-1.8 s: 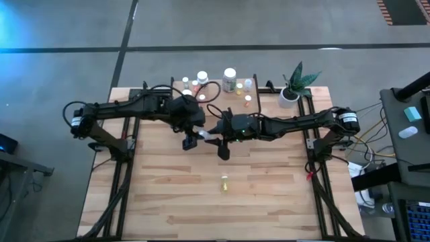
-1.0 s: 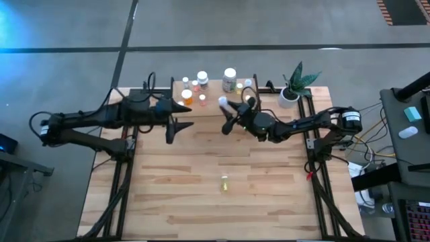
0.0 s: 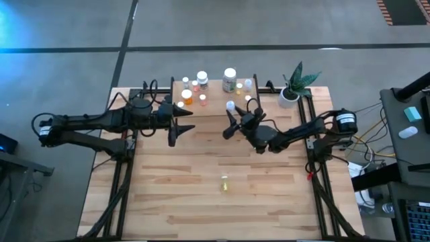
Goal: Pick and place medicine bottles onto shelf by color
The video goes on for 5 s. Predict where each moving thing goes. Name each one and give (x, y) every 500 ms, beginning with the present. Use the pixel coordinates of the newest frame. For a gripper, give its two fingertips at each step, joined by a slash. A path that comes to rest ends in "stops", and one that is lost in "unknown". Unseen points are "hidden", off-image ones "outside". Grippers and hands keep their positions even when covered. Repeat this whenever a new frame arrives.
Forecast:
purple bottle with pale cap: (230, 107) (221, 106) (221, 102) stops
robot's left gripper: (192, 113)/(194, 124) (193, 114)/(195, 125) (193, 115)/(195, 126) (193, 115)/(195, 126) (193, 115)/(195, 126) (194, 120)/(195, 131) (194, 131)/(194, 143) (193, 140)/(192, 150) (194, 144)/(193, 154) (185, 140)/(183, 151) (188, 141)/(187, 152)
robot's right gripper: (228, 109)/(233, 105) (220, 109)/(225, 106) (219, 102)/(225, 100) (218, 101)/(226, 98) (215, 104)/(227, 98) (216, 123)/(228, 113) (226, 157)/(232, 142) (237, 178)/(241, 164) (231, 180)/(236, 169) (228, 182)/(233, 171) (225, 171)/(233, 164)

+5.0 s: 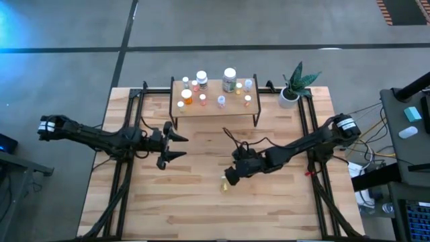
small yellow bottle with white cap: (224, 184) hidden hidden hidden hidden hidden (234, 186) stops
robot's left gripper: (188, 141)/(187, 152) (187, 140)/(185, 151) (187, 140)/(185, 151) (188, 140)/(186, 152) (188, 141)/(187, 152) (189, 141)/(187, 152) (196, 149)/(194, 160) (202, 149)/(201, 160) stops
robot's right gripper: (225, 171)/(233, 164) (221, 180)/(228, 171) (222, 182)/(229, 175) (226, 182)/(233, 175) (236, 192)/(242, 181) (238, 195)/(241, 179) (247, 191)/(247, 177) (249, 185)/(246, 171) (242, 187)/(238, 174) (239, 187)/(235, 177) (238, 185)/(235, 178)

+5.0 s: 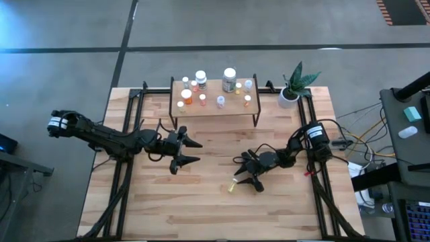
small yellow bottle with white cap: (232, 186) (232, 186) (232, 186) (232, 185) (232, 182) (231, 179) (231, 174) (230, 162) (228, 151) (228, 145) (228, 137)
robot's left gripper: (203, 147)/(201, 158) (203, 147)/(201, 158) (203, 147)/(201, 158) (203, 147)/(201, 158) (203, 147)/(201, 158) (203, 147)/(201, 158) (203, 147)/(200, 158) (195, 142)/(192, 154) (193, 142)/(190, 154) stops
robot's right gripper: (238, 185)/(235, 178) (238, 188)/(233, 179) (237, 190)/(233, 182) (237, 190)/(234, 183) (236, 188)/(234, 184) (237, 185)/(235, 181) (235, 176)/(233, 170) (231, 165)/(230, 160) (231, 152)/(230, 146) (232, 145)/(231, 140) (232, 138)/(232, 133)

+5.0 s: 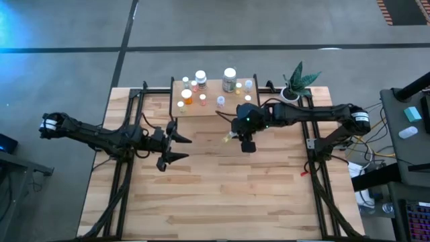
small yellow bottle with white cap: (228, 137) (232, 121) (236, 106) stops
robot's left gripper: (191, 142)/(189, 154) (191, 142)/(188, 154) (191, 142)/(188, 154) (191, 142)/(189, 154) (191, 142)/(189, 154) (191, 142)/(189, 154) (191, 142)/(189, 154) (191, 142)/(189, 154) (175, 129)/(174, 142) (154, 117)/(155, 129) (162, 131)/(162, 135)
robot's right gripper: (232, 138)/(232, 133) (236, 118)/(236, 112) (240, 107)/(240, 102) (239, 106)/(239, 100) (240, 106)/(240, 100) (240, 106)/(240, 100) (238, 106)/(239, 99) (240, 99)/(240, 92) (249, 108)/(249, 100) (268, 118)/(269, 110) (273, 121)/(274, 119)

